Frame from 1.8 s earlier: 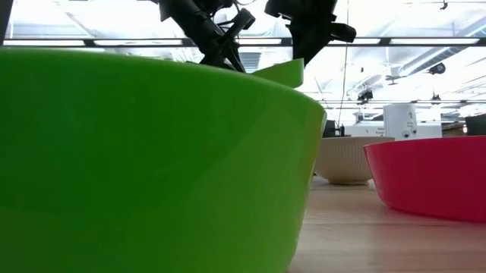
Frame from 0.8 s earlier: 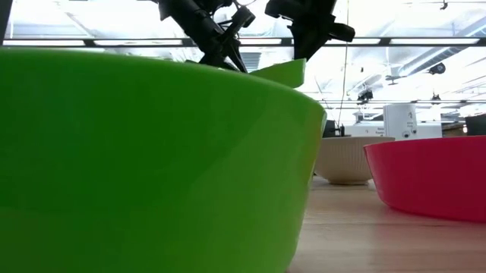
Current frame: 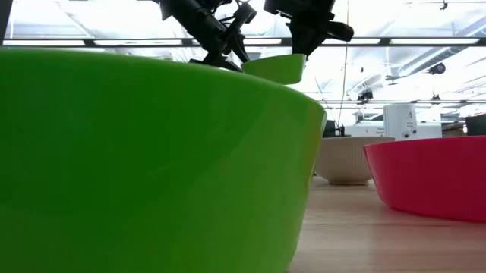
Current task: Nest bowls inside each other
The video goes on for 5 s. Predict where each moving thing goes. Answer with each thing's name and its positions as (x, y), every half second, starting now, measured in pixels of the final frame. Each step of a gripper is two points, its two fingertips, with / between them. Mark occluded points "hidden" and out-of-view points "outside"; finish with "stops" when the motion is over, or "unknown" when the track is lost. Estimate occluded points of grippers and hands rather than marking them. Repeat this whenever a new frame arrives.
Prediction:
small green bowl: (275, 70) (283, 80) (287, 70) (296, 69) (306, 74) (315, 82) (324, 89) (336, 101) (349, 116) (353, 128) (342, 133)
robot's left gripper: (246, 77)/(251, 72) (245, 78)/(250, 73) (236, 84)/(242, 79) (234, 87)/(239, 82) (241, 82)/(246, 77) (243, 86)/(248, 82) (236, 74)/(239, 69) (221, 75)/(224, 70) (216, 87)/(219, 82) (219, 83)/(222, 78) (219, 83)/(222, 78)
robot's right gripper: (296, 65)/(296, 65) (302, 75)/(302, 75) (308, 70)/(308, 70) (312, 57)/(312, 57) (320, 64)/(320, 64) (335, 78)/(335, 78) (342, 83)/(342, 83) (357, 104)/(357, 104) (368, 116)/(368, 116) (367, 119)/(367, 119) (360, 130)/(360, 130)

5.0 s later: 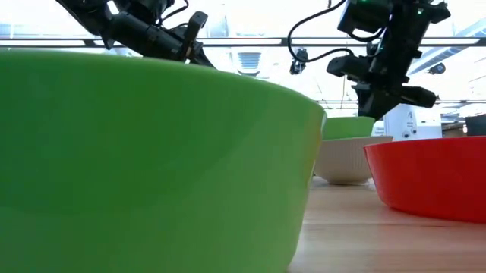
small green bowl: (342, 133) (345, 135) (350, 138) (349, 138) (348, 137) (349, 138) (351, 143) stops
robot's right gripper: (360, 130)/(360, 130) (363, 131)/(363, 131) (370, 134)/(370, 134) (364, 133)/(365, 133) (365, 133)/(365, 133) (366, 133)/(366, 133) (366, 133)/(367, 134) (365, 133)/(366, 133) stops

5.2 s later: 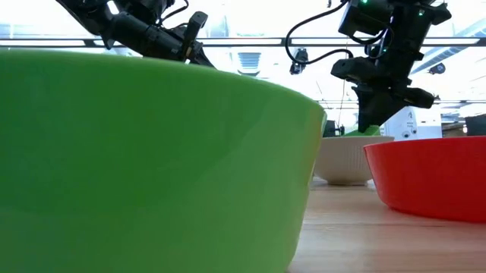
robot's left gripper: (219, 83)/(222, 78) (219, 83)/(222, 78) (219, 83)/(222, 78) (220, 82)/(223, 76) (224, 71)/(227, 66) (227, 65)/(229, 60) (228, 60)/(230, 55) (230, 55)/(231, 48) (218, 37)/(219, 29) (155, 7)/outside (71, 38)/(69, 28)
robot's right gripper: (360, 131)/(365, 133) (358, 130)/(366, 132) (355, 111)/(361, 114) (340, 96)/(344, 100) (326, 76)/(328, 81) (313, 53)/(316, 60) (316, 47)/(317, 53) (310, 31)/(311, 37) (323, 59)/(324, 62) (315, 49)/(316, 52) (313, 43)/(314, 47)

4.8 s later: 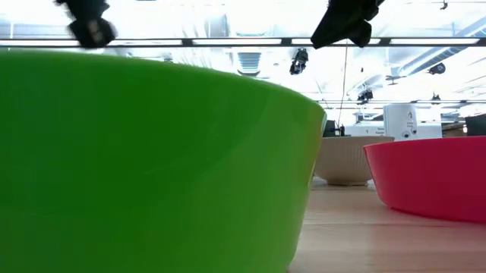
robot's left gripper: (110, 13)/(106, 3) (31, 21)/(26, 9) (53, 5)/outside (53, 26)/(45, 14) (41, 40)/(37, 29) (90, 40)/(88, 32) (84, 49)/(83, 41) (28, 32)/(22, 21) (37, 17)/(31, 6) (61, 23)/(56, 13) (75, 25)/(72, 16)

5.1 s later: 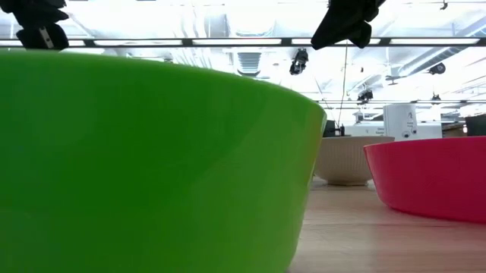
robot's left gripper: (76, 24)/(73, 14) outside outside outside outside outside outside outside outside outside outside

